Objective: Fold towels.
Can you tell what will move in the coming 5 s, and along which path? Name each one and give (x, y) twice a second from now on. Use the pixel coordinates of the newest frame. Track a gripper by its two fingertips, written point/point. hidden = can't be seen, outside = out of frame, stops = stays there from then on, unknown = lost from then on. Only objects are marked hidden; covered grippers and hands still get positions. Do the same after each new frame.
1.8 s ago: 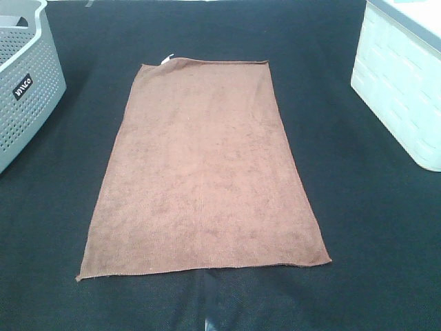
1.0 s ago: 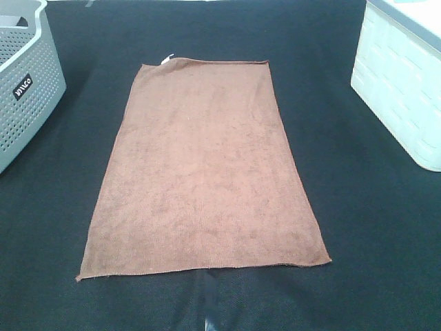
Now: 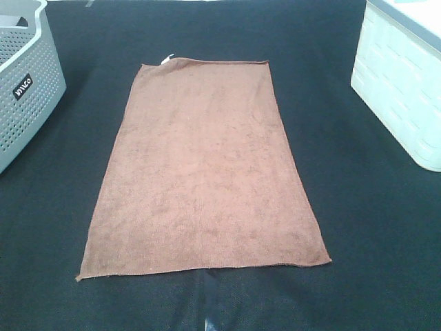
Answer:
left gripper: outside outside outside outside outside outside outside (74, 217)/(27, 239) (91, 232)/(48, 256) (117, 230)/(85, 252) (119, 237)/(110, 246)
right gripper: outside outside outside outside outside outside outside (345, 223)/(398, 241) (318, 225)/(360, 243) (281, 221)/(317, 234) (288, 228)/(299, 234)

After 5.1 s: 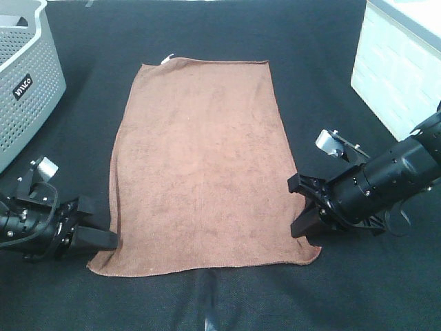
brown towel: (204, 172) (204, 183) (205, 193) (205, 211) (204, 181) (198, 146) (196, 126) (202, 121) (206, 125) stops
left gripper: (117, 240)/(115, 244) (102, 246)/(100, 251) (87, 252)/(85, 257) (74, 284)/(71, 290) (79, 222)/(77, 227) (81, 123)/(79, 127) (101, 74)/(99, 77) (128, 66)/(126, 69) (140, 71)/(132, 74) (149, 72)/(127, 79) (148, 94)/(112, 103)
right gripper: (293, 231)/(296, 234) (306, 248)/(309, 252) (319, 265)/(322, 269) (332, 297)/(336, 302) (317, 210)/(320, 214) (297, 124)/(300, 128) (281, 81)/(283, 84) (272, 77)/(276, 79) (269, 81)/(282, 85) (264, 90)/(293, 95) (270, 105)/(307, 110)

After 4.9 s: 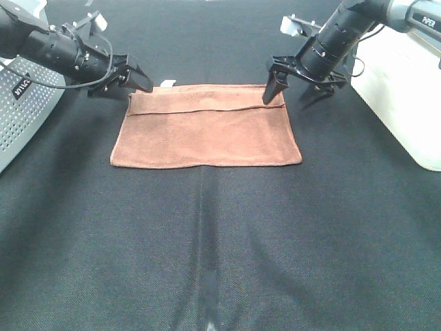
brown towel: (206, 127) (206, 127) (206, 127) (206, 127) (207, 127) (206, 130) (203, 153) (202, 149) (202, 133) stops
left gripper: (152, 89)/(114, 95) (138, 107)/(108, 124) (132, 123)/(100, 141) (139, 136)/(107, 152) (140, 151)/(127, 157) (127, 156)/(122, 158) (110, 181)/(106, 183) (109, 160)/(106, 161) (123, 115)/(120, 117) (134, 108)/(120, 112) (142, 111)/(109, 119)
right gripper: (265, 102)/(302, 106) (282, 114)/(319, 122) (279, 146)/(316, 156) (275, 145)/(308, 154) (278, 150)/(290, 152) (284, 154)/(288, 154) (290, 185)/(294, 185) (291, 167)/(295, 167) (284, 121)/(287, 121) (277, 123)/(283, 121) (268, 118)/(300, 123)

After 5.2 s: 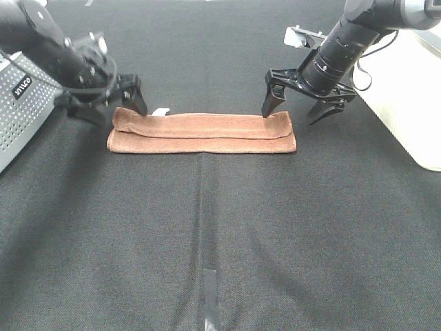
brown towel: (202, 133) (202, 133) (192, 129) (180, 125) (198, 127) (217, 131) (223, 136) stops
left gripper: (145, 112)/(103, 123) (151, 122)/(110, 129) (141, 111)/(114, 116) (127, 95)/(117, 97) (170, 86)/(165, 89) (220, 82)/(205, 92) (252, 65)/(214, 90) (176, 41)/(147, 67) (165, 49)/(136, 72) (153, 49)/(121, 66) (143, 48)/(107, 61)
right gripper: (265, 115)/(309, 123) (265, 115)/(309, 123) (265, 116)/(310, 124) (265, 117)/(311, 124) (266, 116)/(312, 124) (267, 110)/(314, 118) (265, 101)/(313, 111) (206, 62)/(240, 98) (189, 99)/(223, 128) (228, 89)/(266, 112) (265, 76)/(308, 92)

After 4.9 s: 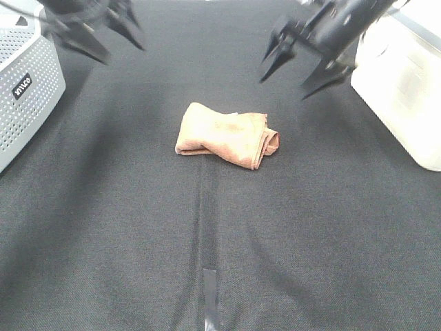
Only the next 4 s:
right gripper: (261, 81)/(302, 97) (295, 50)/(347, 64) (364, 86)/(429, 99) outside outside outside outside outside outside

